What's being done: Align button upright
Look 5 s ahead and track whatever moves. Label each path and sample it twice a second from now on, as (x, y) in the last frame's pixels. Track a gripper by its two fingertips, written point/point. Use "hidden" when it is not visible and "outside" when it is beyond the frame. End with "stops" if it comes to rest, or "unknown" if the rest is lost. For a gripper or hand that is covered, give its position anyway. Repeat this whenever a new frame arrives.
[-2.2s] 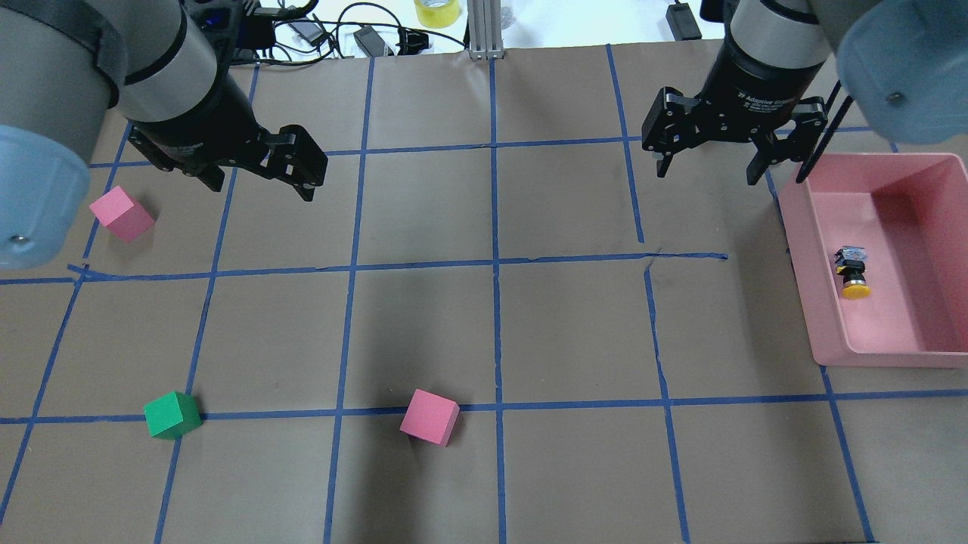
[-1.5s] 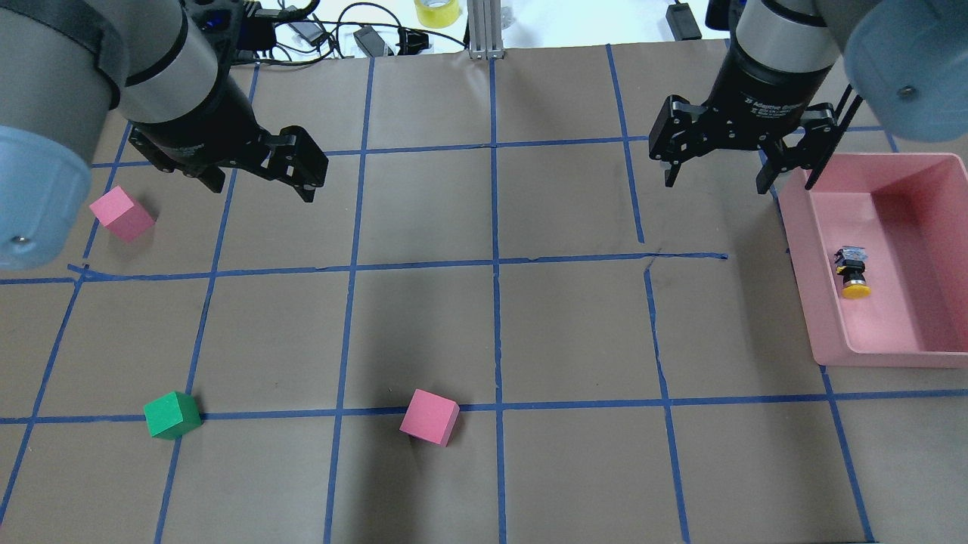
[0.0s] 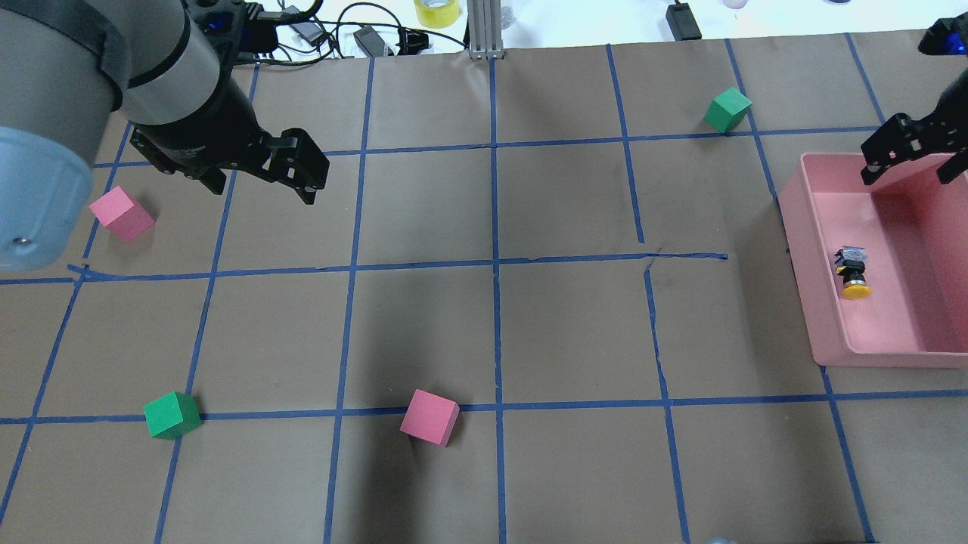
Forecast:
robot's right gripper: (867, 177)/(938, 176) (862, 212)/(926, 213) (849, 233)/(908, 235) (846, 249)/(904, 251) (857, 258)/(883, 259) (888, 242)/(888, 242) (899, 233)/(901, 233) (854, 266)/(903, 269) (848, 273)/(907, 276) (849, 276)/(907, 279) (854, 284)/(888, 286)

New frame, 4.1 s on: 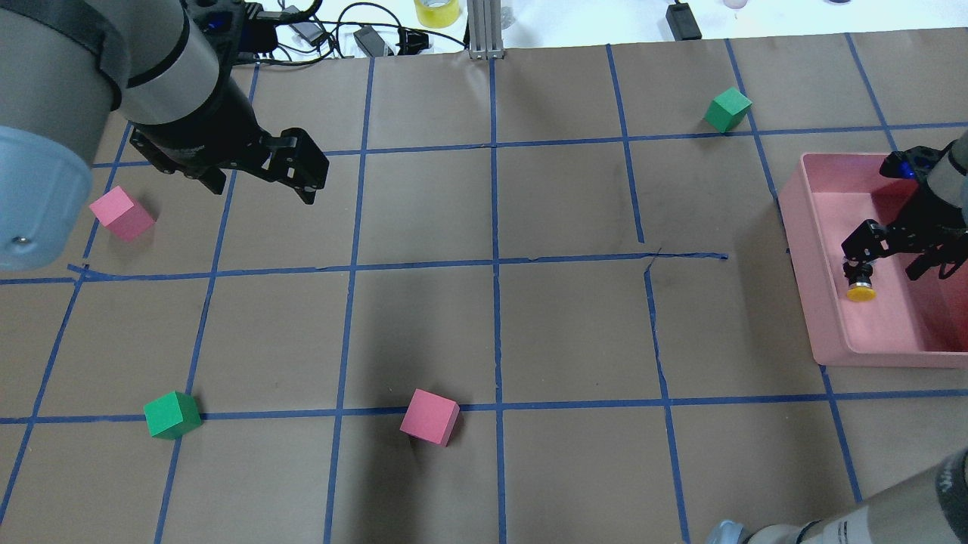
yellow-capped black push button: (859, 275) (860, 275) (867, 275) (875, 266) (896, 245) (877, 174) (804, 149) (615, 172) (520, 197) (490, 213) (484, 218)
robot's right gripper: (850, 272)/(909, 274) (848, 278)/(904, 280) (858, 285)/(882, 286) (867, 276)/(887, 277) (900, 236)/(922, 237) (884, 175)/(907, 173) (734, 157)/(756, 154) (581, 184)/(601, 182) (509, 208)/(527, 206) (482, 222)/(500, 221) (476, 225)/(494, 224)

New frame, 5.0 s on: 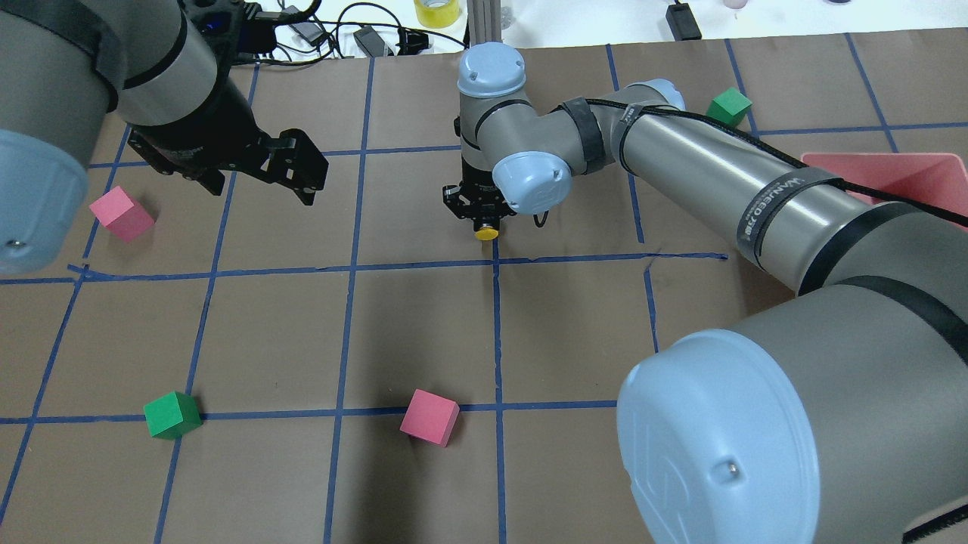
robot's left gripper: (222, 187)/(306, 195) (227, 188)/(309, 198) (249, 197)/(328, 205) (318, 194)/(390, 195) (379, 186)/(441, 184) (412, 178)/(468, 177) (435, 190)/(488, 189) (449, 211)/(499, 209) (452, 219)/(500, 217) (458, 223)/(501, 222) (472, 224)/(494, 223)
robot's right gripper: (476, 225)/(494, 224) (465, 215)/(502, 214) (549, 179)/(609, 172) (641, 160)/(713, 148) (659, 175)/(735, 161) (657, 187)/(733, 173) (660, 190)/(736, 176) (664, 188)/(741, 173) (672, 184)/(750, 168) (678, 185)/(757, 167) (676, 191)/(755, 174)

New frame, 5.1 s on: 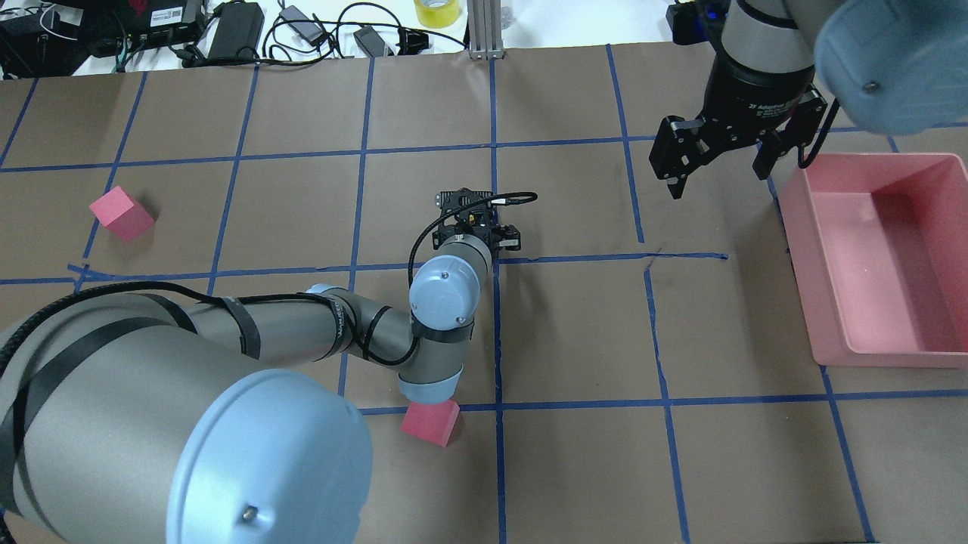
robot's left gripper: (473, 223)/(494, 222) (472, 215)/(494, 215) (474, 234)/(498, 232) (477, 259)/(500, 253) (488, 260)/(510, 251) (482, 255)/(503, 246) (486, 255)/(505, 246) (488, 263)/(507, 254) (489, 265)/(511, 254) (466, 250)/(511, 227) (411, 207)/(466, 184)

